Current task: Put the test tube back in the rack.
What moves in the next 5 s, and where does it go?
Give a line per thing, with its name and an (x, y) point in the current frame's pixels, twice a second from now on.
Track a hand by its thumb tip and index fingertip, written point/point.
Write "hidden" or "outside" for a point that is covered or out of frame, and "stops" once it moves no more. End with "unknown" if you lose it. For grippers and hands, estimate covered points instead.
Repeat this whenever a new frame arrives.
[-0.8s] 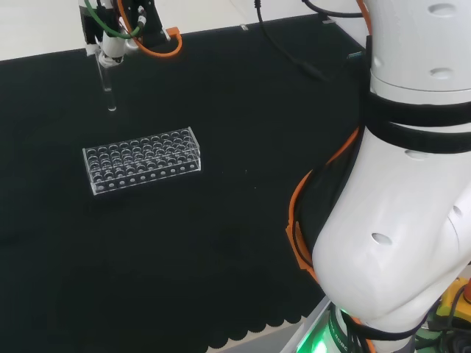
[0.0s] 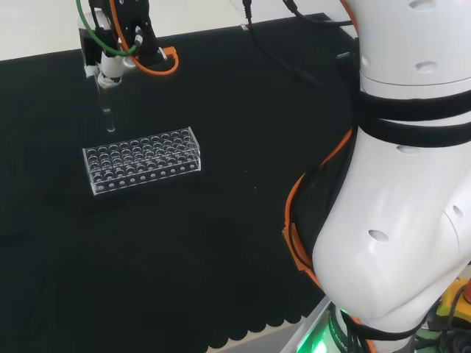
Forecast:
clear glass test tube: (104, 101) (102, 109) (101, 117) (105, 119) (107, 121) (107, 125) (108, 129) (108, 133) (109, 137) (110, 140) (111, 144)
black and white robot hand: (105, 83)/(93, 74) (103, 90)/(91, 81) (101, 98)/(90, 89) (105, 99)/(93, 91) (107, 101)/(95, 93) (106, 104)/(95, 96) (107, 108)/(96, 99) (107, 112)/(96, 103) (108, 115)/(97, 107) (108, 118)/(97, 110) (108, 122)/(97, 113)

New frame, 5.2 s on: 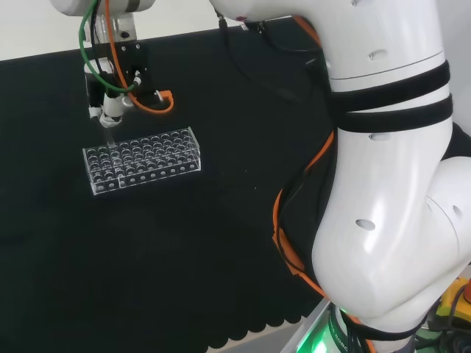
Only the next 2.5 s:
black and white robot hand: (108, 123)/(97, 114) (110, 128)/(99, 120) (109, 130)/(98, 122) (104, 135)/(93, 120) (101, 131)/(87, 114) (100, 115)/(84, 95)

